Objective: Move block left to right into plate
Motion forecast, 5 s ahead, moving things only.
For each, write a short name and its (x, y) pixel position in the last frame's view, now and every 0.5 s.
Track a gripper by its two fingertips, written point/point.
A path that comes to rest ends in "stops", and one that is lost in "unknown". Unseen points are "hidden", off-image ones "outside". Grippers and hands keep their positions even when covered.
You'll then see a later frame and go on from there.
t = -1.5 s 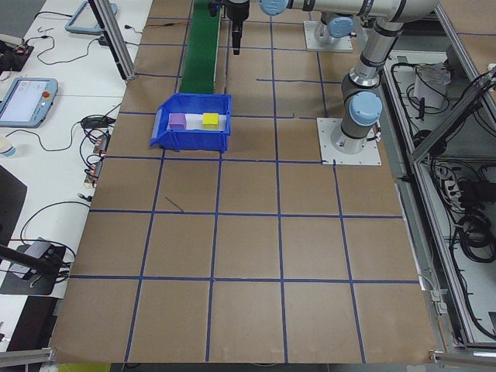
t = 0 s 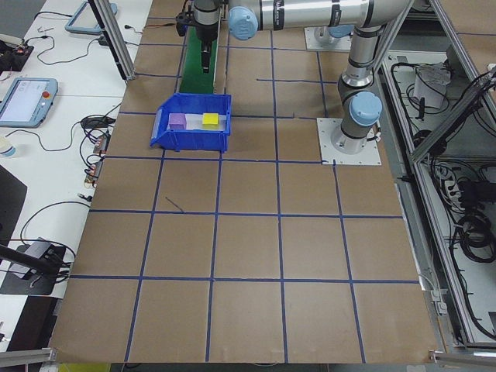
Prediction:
purple cube: (177, 122) (177, 122) (177, 122) (177, 122) (178, 115) (181, 99) (184, 83) (187, 72) (191, 74) (196, 75) hidden
black two-finger gripper: (206, 73)/(206, 66) (191, 93)/(192, 84) (175, 114)/(177, 101) (168, 126)/(171, 113) (171, 122)/(173, 109) (174, 105)/(176, 93) (177, 88)/(179, 78) (181, 78)/(182, 68) (186, 81)/(188, 69) (192, 83)/(193, 69) (198, 97)/(199, 84)

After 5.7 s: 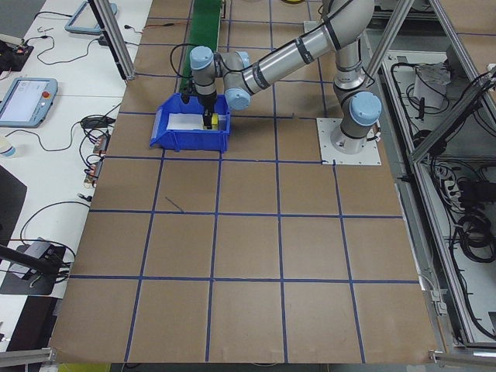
purple cube: hidden hidden hidden (200, 54) hidden hidden hidden (202, 35) (203, 32) (204, 28) (204, 24)
yellow cube: (210, 121) (206, 116) (200, 100) (192, 73) (193, 76) (195, 78) (196, 75) (197, 70) (197, 65) (198, 60) (199, 56)
black two-finger gripper: (208, 129)/(208, 115) (203, 124)/(204, 111) (196, 108)/(197, 96) (188, 80)/(189, 69) (189, 82)/(191, 71) (191, 83)/(193, 72) (206, 69)/(207, 59) (225, 50)/(226, 41) (229, 49)/(230, 41) (230, 53)/(230, 45) (230, 54)/(230, 46)

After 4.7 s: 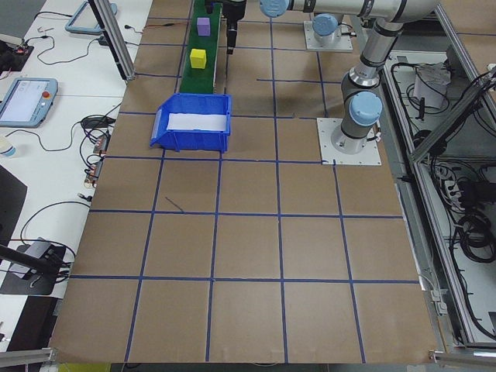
purple cube: (204, 26) (204, 23) (205, 19) (206, 15) (206, 11) (206, 8) (207, 6) (207, 4) hidden hidden hidden
yellow cube: (198, 58) (199, 54) (199, 50) (200, 45) (201, 41) (201, 37) (202, 33) (202, 29) (203, 25) (203, 21) (204, 17)

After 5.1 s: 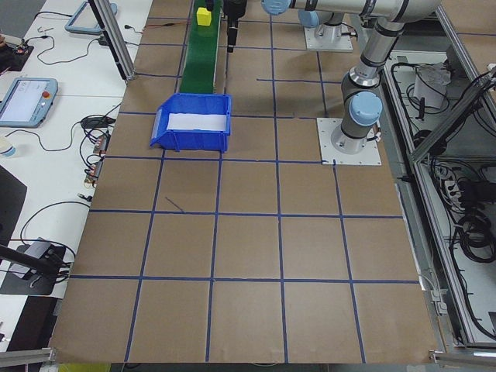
yellow cube: (204, 16) (204, 13) (205, 9) (206, 7) (206, 4) (206, 2) (207, 1) (207, 0) hidden hidden hidden

